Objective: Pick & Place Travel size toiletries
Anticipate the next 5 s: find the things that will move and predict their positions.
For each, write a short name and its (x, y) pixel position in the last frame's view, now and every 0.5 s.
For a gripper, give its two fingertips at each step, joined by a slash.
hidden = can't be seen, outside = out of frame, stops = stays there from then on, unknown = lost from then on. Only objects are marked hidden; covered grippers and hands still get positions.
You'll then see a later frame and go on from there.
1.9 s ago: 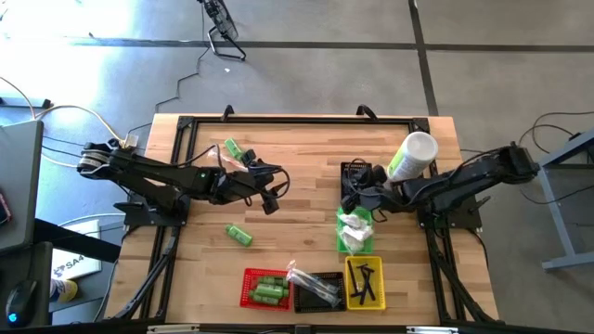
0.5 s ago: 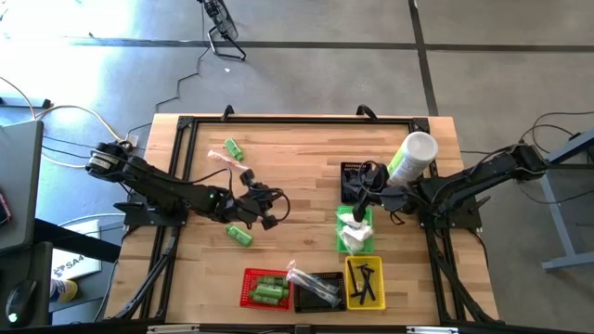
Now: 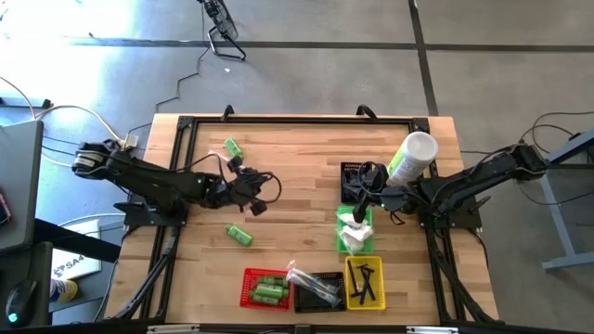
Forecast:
robot's left gripper: (268, 177)/(268, 177) (267, 186)/(267, 186) (259, 219)/(259, 219) (259, 215)/(258, 219) (260, 208)/(259, 222) (260, 206)/(259, 223) (257, 217)/(257, 232) (260, 217)/(255, 233) (258, 215)/(251, 232) (243, 226)/(233, 243) (237, 226)/(229, 243)

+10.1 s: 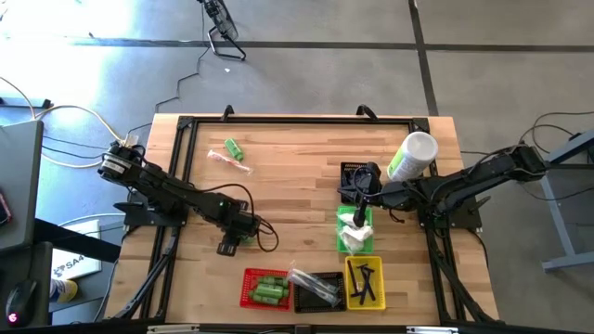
small green bottle: (239, 237) (242, 237) (251, 233) (261, 240) (267, 260) (269, 275) stops
robot's left gripper: (242, 229)/(240, 239) (243, 229)/(240, 239) (251, 228)/(248, 238) (260, 232)/(259, 244) (268, 254)/(266, 266) (269, 268)/(267, 281) (269, 277)/(268, 289) (270, 275)/(268, 288) (270, 274)/(268, 289) (270, 254)/(270, 260) (273, 210)/(274, 214)

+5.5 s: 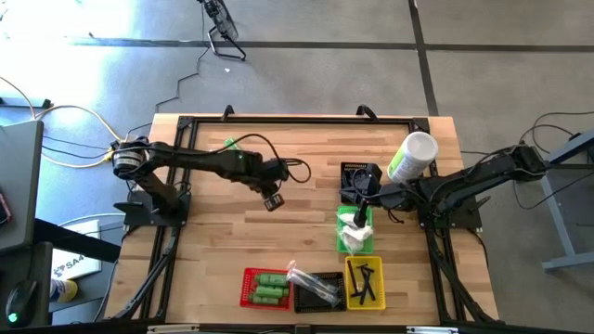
pink toothbrush in clear wrapper: hidden hidden hidden (229, 161) (229, 161) (229, 161) (230, 163) (235, 168) (239, 174) (251, 185) (256, 187)
robot's left gripper: (273, 186)/(275, 190) (257, 180)/(258, 184) (245, 171)/(246, 172) (227, 155)/(227, 155) (226, 154)/(226, 154) (224, 158)/(224, 158) (226, 155)/(226, 155) (223, 155)/(223, 155) (231, 164)/(232, 165) (247, 178)/(248, 179) (270, 181)/(270, 181)

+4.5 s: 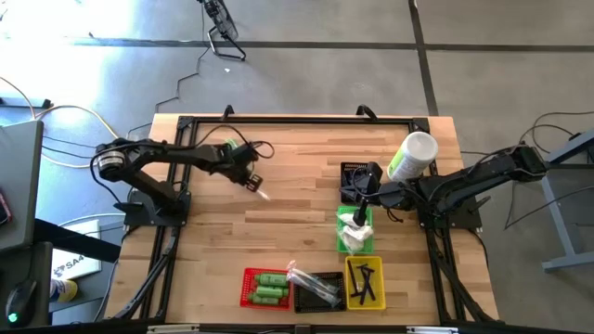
pink toothbrush in clear wrapper: (251, 185) (256, 187) (256, 187) (256, 187) (264, 186) (268, 186) (276, 189) stops
robot's left gripper: (247, 178)/(248, 179) (270, 181)/(270, 181) (251, 189)/(251, 189) (232, 180)/(232, 180) (253, 170)/(253, 170) (263, 173)/(263, 173) (275, 178)/(275, 179) (276, 177)/(277, 177) (274, 186)/(274, 186) (267, 194)/(267, 194) (268, 193)/(268, 194)

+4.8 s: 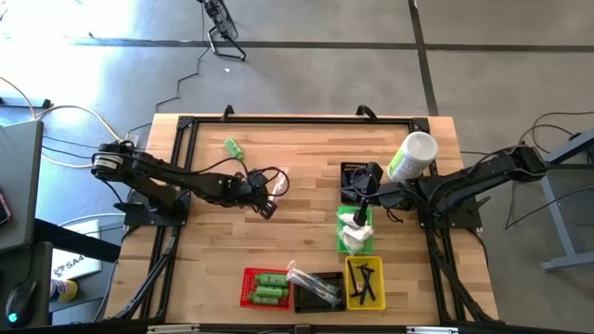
pink toothbrush in clear wrapper: (276, 189) (276, 189) (276, 189) (276, 189) (276, 189) (277, 189) (277, 189) (279, 190) (282, 190) (285, 194) (291, 203)
robot's left gripper: (268, 193)/(268, 193) (265, 191)/(270, 196) (263, 191)/(274, 201) (265, 194)/(276, 203) (266, 196)/(277, 205) (267, 197)/(274, 203) (269, 200)/(273, 202) (270, 201)/(271, 202) (270, 201)/(271, 202) (274, 198)/(275, 200) (279, 208)/(279, 210)

